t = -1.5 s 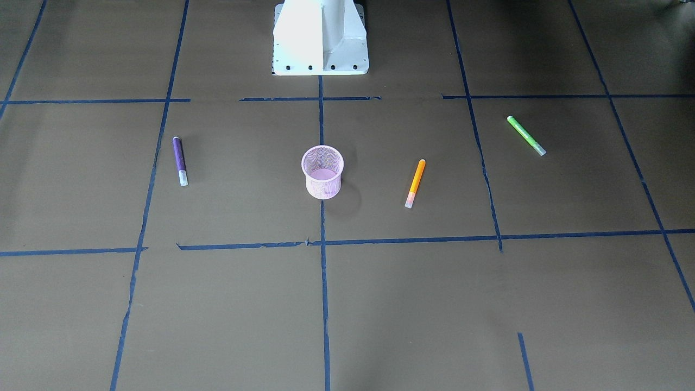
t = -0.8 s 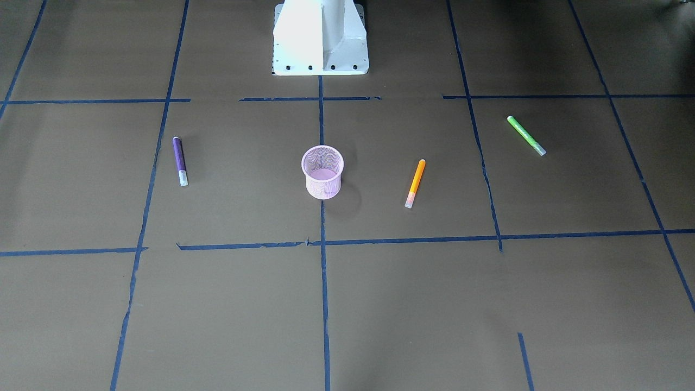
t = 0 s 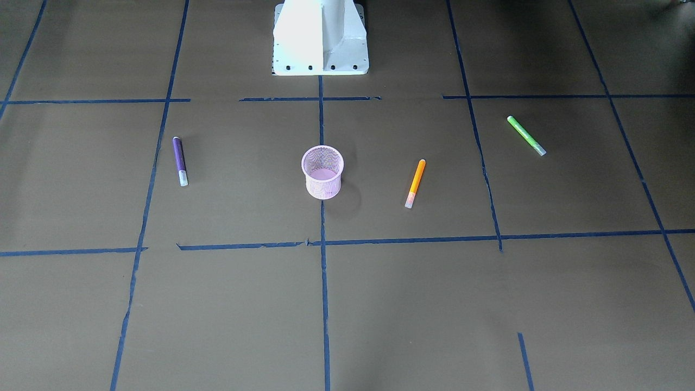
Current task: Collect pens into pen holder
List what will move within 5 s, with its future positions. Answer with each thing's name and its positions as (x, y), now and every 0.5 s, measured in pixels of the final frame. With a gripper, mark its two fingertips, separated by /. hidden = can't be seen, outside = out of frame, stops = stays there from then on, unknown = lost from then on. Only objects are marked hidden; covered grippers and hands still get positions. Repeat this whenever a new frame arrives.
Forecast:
robot's left gripper: outside (677, 142)/(638, 142) (595, 148)/(558, 150) (575, 144)/(542, 153) (564, 141)/(533, 150) (545, 142)/(516, 151) (542, 141)/(514, 150) (543, 142)/(518, 150) (542, 143)/(522, 149) (532, 138)/(523, 141) (521, 134)/(521, 134)

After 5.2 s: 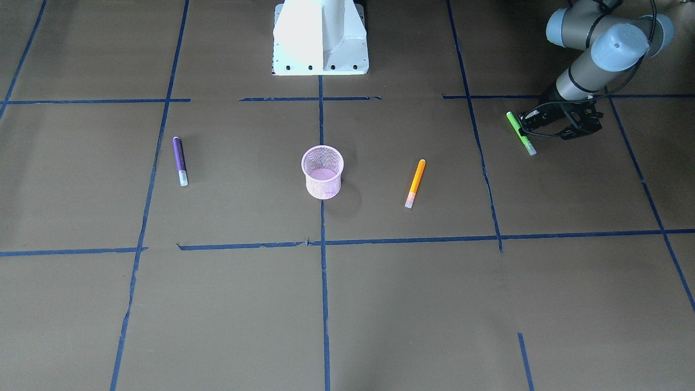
green marker pen: (521, 134) (521, 134) (521, 134) (519, 132) (516, 129) (513, 126) (485, 134) (443, 147) (393, 148) (338, 142) (331, 149)
robot's left gripper: (521, 133)/(521, 133) (525, 133)/(519, 135) (531, 135)/(516, 138) (530, 141)/(514, 144) (529, 143)/(518, 145) (522, 139)/(517, 139) (504, 139)/(498, 138) (453, 159)/(447, 155) (378, 149)/(372, 143) (335, 144)/(329, 138) (324, 153)/(318, 147)

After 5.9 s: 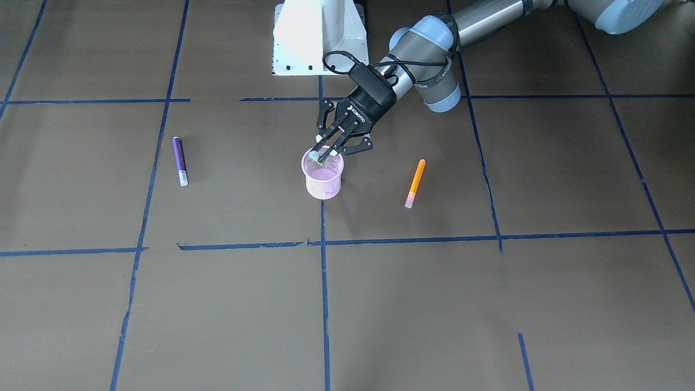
green marker pen: (323, 162) (323, 167) (324, 172) stops
robot's left gripper: (318, 162)/(313, 156) (318, 148)/(298, 126) (347, 157)/(314, 125) (400, 187)/(357, 162) (448, 212)/(401, 197) (477, 213)/(434, 199) (496, 208)/(456, 195) (499, 208)/(458, 195) (499, 207)/(458, 195) (501, 207)/(460, 195) (506, 204)/(465, 192)

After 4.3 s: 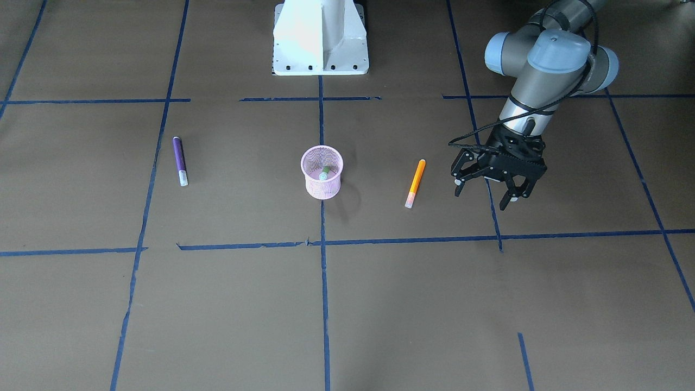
yellow marker pen: hidden hidden hidden hidden hidden hidden hidden (188, 188) (246, 178) (291, 170) (303, 168)
robot's left gripper: (499, 207)/(459, 195) (505, 205)/(464, 193) (507, 204)/(466, 192) (507, 204)/(467, 192) (506, 203)/(465, 191) (486, 199)/(447, 187) (457, 193)/(419, 180) (449, 193)/(413, 180) stops
robot's right gripper: outside outside outside outside outside outside (17, 225)/(8, 230) (183, 194)/(175, 200) (274, 176)/(267, 182) (306, 164)/(299, 169) (316, 161)/(309, 166)

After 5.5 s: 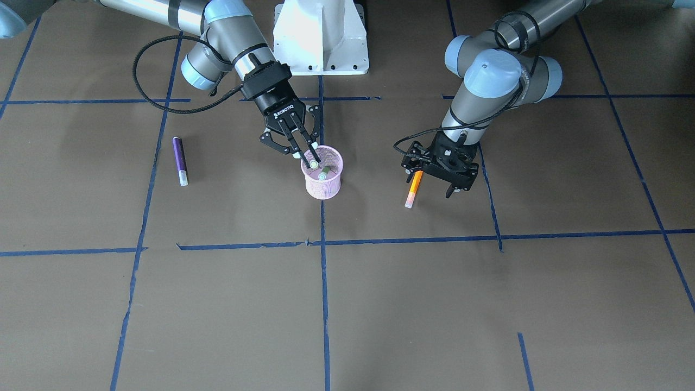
orange marker pen: (415, 184) (415, 184) (415, 184) (415, 184) (415, 184) (415, 184) (415, 185) (416, 188) (418, 191) (400, 181) (372, 162)
robot's left gripper: (446, 195)/(410, 181) (445, 196)/(409, 182) (438, 199)/(403, 185) (435, 204)/(400, 191) (430, 200)/(396, 188) (428, 200)/(397, 190) (423, 200)/(401, 193) (415, 199)/(409, 197) (416, 201)/(410, 199) (404, 200)/(398, 196) (375, 175)/(369, 169)
robot's right gripper: (321, 166)/(314, 170) (329, 160)/(305, 173) (336, 136)/(296, 158) (297, 141)/(253, 155) (253, 142)/(205, 155) (241, 145)/(192, 157) (239, 145)/(190, 156) (238, 144)/(189, 156) (223, 143)/(175, 154) (192, 153)/(145, 155) (181, 162)/(135, 162)

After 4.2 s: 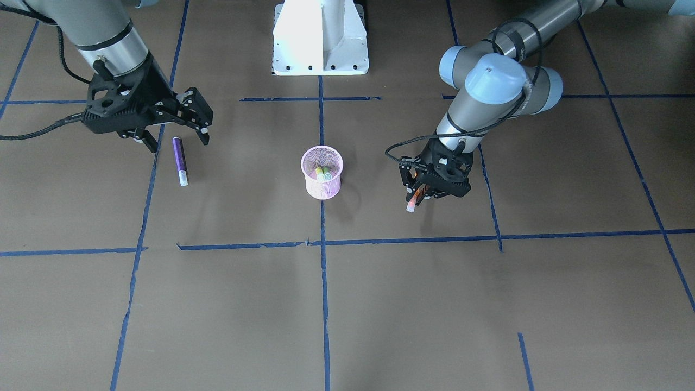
orange marker pen: (418, 192) (390, 174) (361, 155) (343, 152) (329, 156) (319, 160) (318, 163) stops
robot's left gripper: (416, 202)/(409, 199) (395, 194)/(389, 189) (362, 166)/(356, 159) (338, 153)/(333, 146) (318, 158)/(313, 151) (318, 163)/(313, 157) (326, 168)/(304, 143) (328, 164)/(297, 130) (368, 172)/(331, 139) (437, 196)/(399, 165) (458, 202)/(418, 172)
robot's right gripper: (209, 144)/(162, 152) (186, 158)/(140, 159) (181, 162)/(135, 162) (184, 161)/(138, 162) (190, 159)/(146, 159) (192, 158)/(147, 159) (191, 159)/(146, 160) (199, 158)/(155, 159) (202, 155)/(160, 159) (192, 163)/(153, 172) (213, 173)/(176, 184)

